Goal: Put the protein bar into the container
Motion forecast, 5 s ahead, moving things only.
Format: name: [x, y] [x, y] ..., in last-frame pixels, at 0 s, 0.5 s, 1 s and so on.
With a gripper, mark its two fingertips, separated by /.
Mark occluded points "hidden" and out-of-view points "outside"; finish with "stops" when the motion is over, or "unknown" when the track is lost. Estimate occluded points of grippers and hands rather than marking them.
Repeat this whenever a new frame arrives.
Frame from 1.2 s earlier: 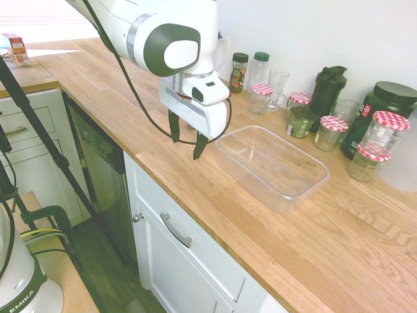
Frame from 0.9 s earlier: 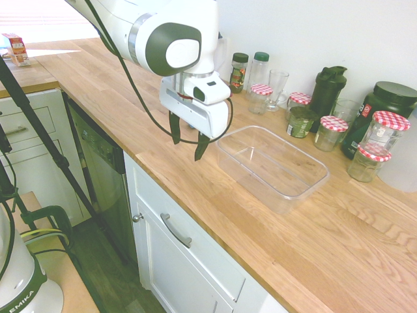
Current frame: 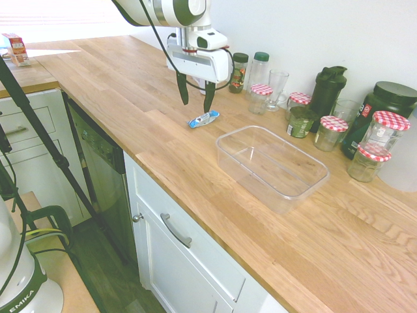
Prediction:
blue and white protein bar: [203, 119] [203, 119] [203, 119] [203, 119] [203, 119] [204, 119] [211, 112] [220, 103] [251, 107] [276, 139] [281, 159]
gripper: [207, 110]/[188, 103] [209, 115]/[190, 108] [209, 121]/[190, 114] [208, 122]/[189, 116] [210, 124]/[192, 118] [206, 123]/[196, 120] [203, 121]/[200, 119] [220, 106]/[216, 104] [249, 111]/[245, 109] [278, 146]/[273, 143] [278, 163]/[274, 160]

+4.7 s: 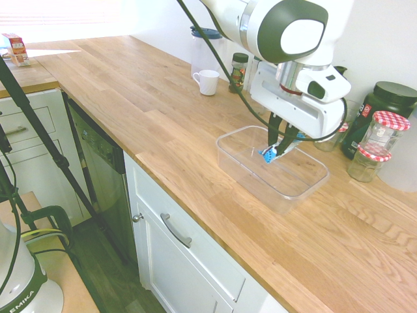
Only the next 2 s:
blue and white protein bar: [281, 148] [281, 165] [280, 171] [282, 179] [278, 179]
gripper: [279, 151]/[274, 147] [279, 169]/[274, 165] [278, 176]/[273, 172] [279, 182]/[275, 178] [283, 182]/[274, 175]

